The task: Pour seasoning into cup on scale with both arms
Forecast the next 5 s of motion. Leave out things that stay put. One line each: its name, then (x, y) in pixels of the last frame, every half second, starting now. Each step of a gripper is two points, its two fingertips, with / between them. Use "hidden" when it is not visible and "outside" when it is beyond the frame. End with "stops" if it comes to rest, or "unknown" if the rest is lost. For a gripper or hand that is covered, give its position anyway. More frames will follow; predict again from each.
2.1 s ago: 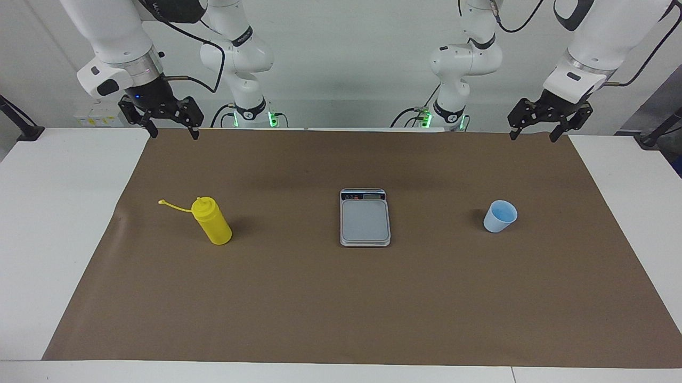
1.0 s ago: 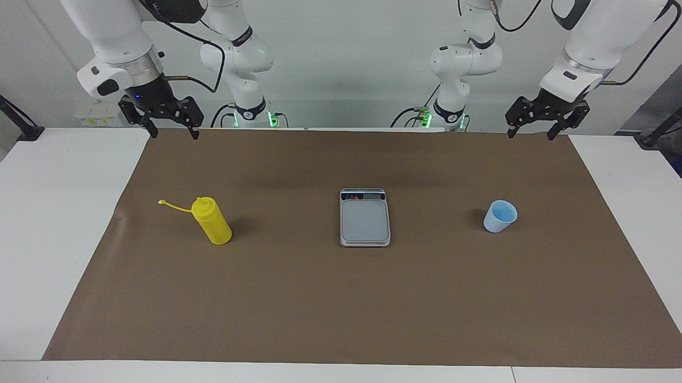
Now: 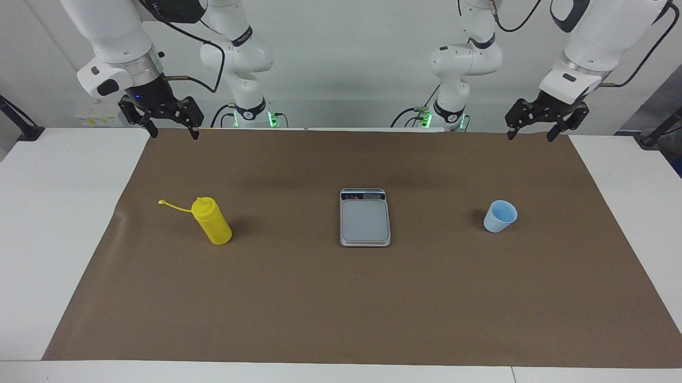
light blue cup: (500, 216) (500, 216) (500, 216) (500, 216) (500, 216) (498, 214) (498, 203) (454, 200) (401, 203) (377, 206) (368, 206)
robot's left gripper: (515, 150)/(551, 150) (518, 187)/(548, 183) (502, 204)/(529, 198) (500, 210)/(525, 205) (499, 213)/(520, 209) (508, 213)/(509, 212) (514, 203)/(515, 203) (467, 198)/(468, 198) (408, 201)/(409, 200) (377, 202)/(378, 202) (378, 205)/(379, 205)

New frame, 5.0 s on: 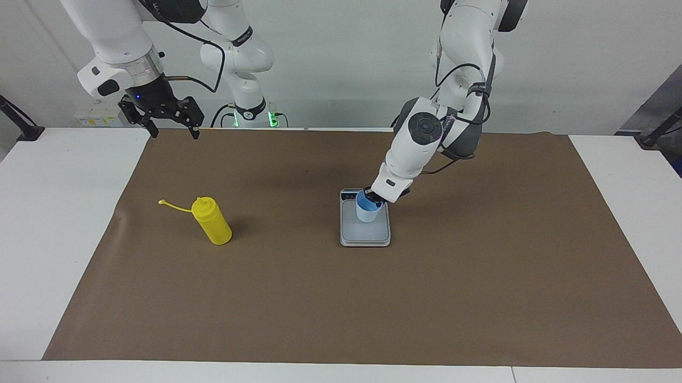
robot's left gripper: (378, 205)/(379, 205) (377, 206)/(378, 206) (374, 205)/(375, 205) (372, 207)/(381, 206) (393, 210)/(424, 205) (450, 196)/(483, 192) (501, 173)/(537, 175) (532, 156)/(569, 159) (527, 140)/(564, 142) (526, 137)/(563, 138) (515, 136)/(552, 139)
robot's right gripper: (157, 135)/(195, 136) (158, 133)/(196, 135) (160, 134)/(198, 136) (161, 135)/(199, 136) (162, 136)/(199, 138) (158, 151)/(195, 148) (154, 181)/(187, 167) (166, 204)/(194, 186) (181, 217)/(207, 198) (195, 224)/(220, 204) (210, 236)/(233, 216)

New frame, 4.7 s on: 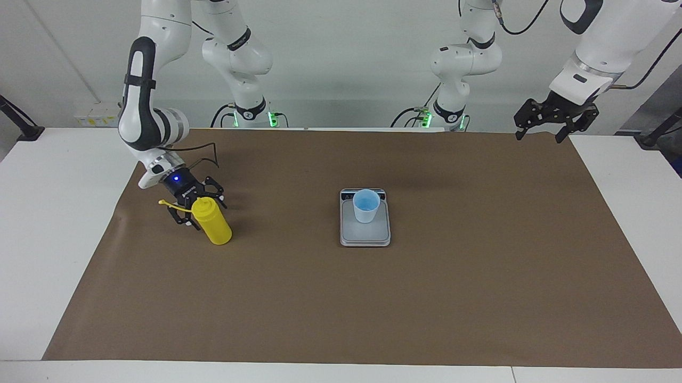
yellow squeeze bottle: (212, 220) (213, 220) (211, 222) (208, 224) (220, 214) (234, 211) (269, 210) (287, 210) (301, 211) (314, 213) (319, 214)
robot's right gripper: (201, 229)/(226, 209) (207, 239)/(231, 219) (212, 238)/(228, 226) (209, 239)/(223, 229) (220, 229)/(234, 219) (238, 229)/(251, 219) (266, 228)/(278, 218) (284, 228)/(296, 217) (290, 226)/(301, 215) (306, 229)/(311, 219) (312, 228)/(311, 219)

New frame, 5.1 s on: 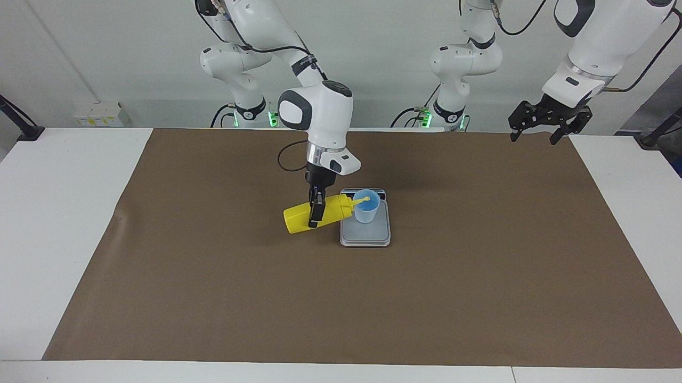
yellow squeeze bottle: (320, 214) (320, 210) (326, 205) (325, 201) (324, 190) (326, 187) (323, 190) (319, 195) (313, 189) (292, 180) (255, 180)
robot's right gripper: (311, 227)/(310, 217) (311, 224)/(307, 215) (320, 218)/(315, 212) (319, 212)/(312, 208) (320, 202)/(313, 199) (322, 197)/(315, 193) (319, 200)/(312, 197) (311, 205)/(308, 201) (303, 201)/(306, 195) (286, 194)/(293, 185) (250, 196)/(259, 185)

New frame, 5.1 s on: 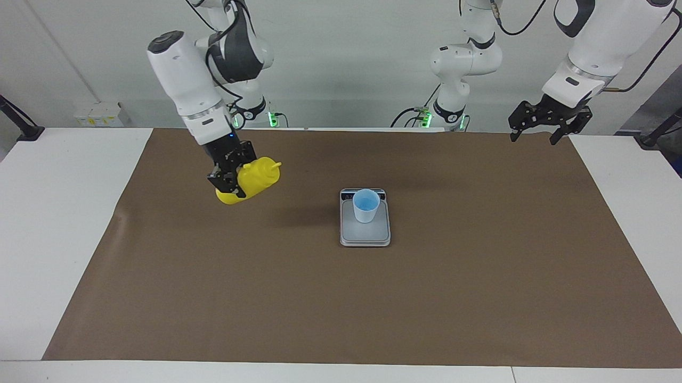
yellow squeeze bottle: (248, 181) (213, 187) (206, 197) (216, 204) (221, 211) (222, 212) (215, 218) stops
robot's right gripper: (242, 198)/(251, 186) (212, 206)/(222, 193) (209, 215)/(218, 202) (219, 221)/(229, 210) (226, 228)/(236, 217) (221, 232)/(235, 216) (210, 233)/(231, 212) (193, 223)/(211, 202) (169, 210)/(187, 189) (151, 191)/(176, 169) (144, 175)/(179, 157)

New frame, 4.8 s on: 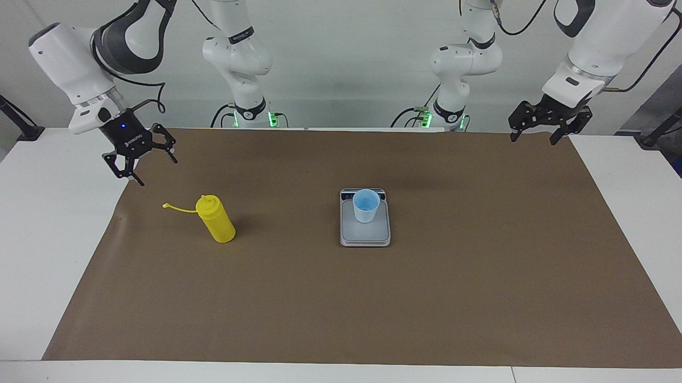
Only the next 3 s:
robot's right gripper: (143, 182)/(175, 162) (140, 162)/(179, 151) (145, 152)/(189, 147) (154, 144)/(195, 145) (166, 142)/(203, 146) (163, 146)/(200, 150) (169, 149)/(206, 153)

